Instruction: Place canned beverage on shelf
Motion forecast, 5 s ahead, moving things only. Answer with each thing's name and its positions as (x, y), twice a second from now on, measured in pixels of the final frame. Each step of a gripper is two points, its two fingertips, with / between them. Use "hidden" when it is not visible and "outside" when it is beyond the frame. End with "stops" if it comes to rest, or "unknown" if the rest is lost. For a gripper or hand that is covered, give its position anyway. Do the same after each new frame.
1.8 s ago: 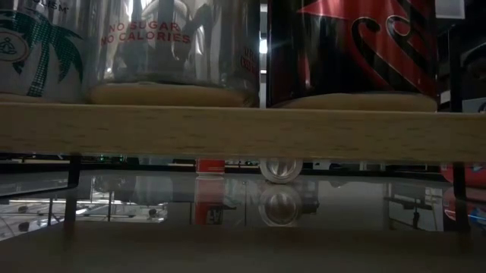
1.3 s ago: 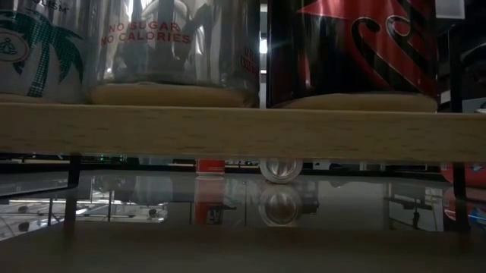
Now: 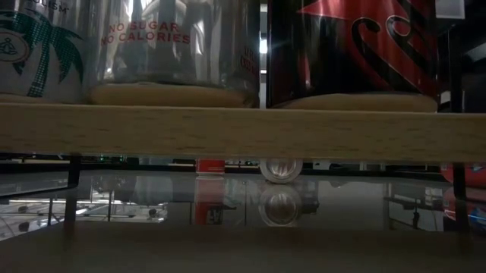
gripper: outside outside outside outside outside outside outside (256, 151)/(311, 151) (258, 163)/(312, 161) outside outside

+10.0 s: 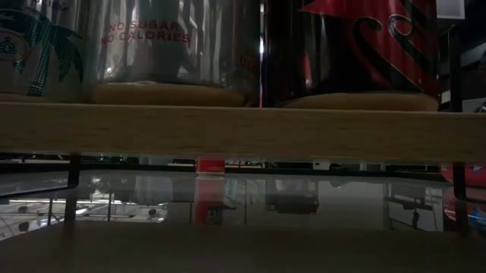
red can with silver ends: hidden (261, 138) (254, 144) (258, 148) stops

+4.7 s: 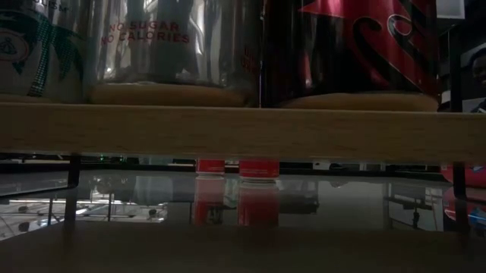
black and red cola can: (354, 38) (354, 38) (354, 38) (354, 38) (354, 38) (356, 36) (358, 35) (364, 31) stops

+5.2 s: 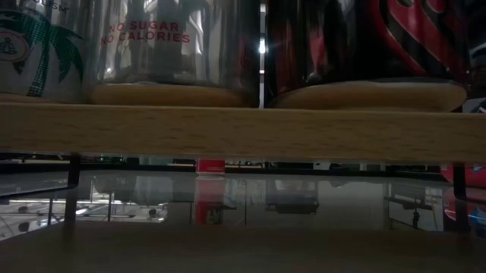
pink and blue can: (471, 167) (471, 167) (471, 167) (471, 167) (471, 167) (471, 167) (471, 167) (471, 167) (472, 167) (475, 167) (458, 166)
gripper: outside outside outside outside outside outside outside outside outside (448, 155)/(484, 155) (433, 173)/(475, 163)

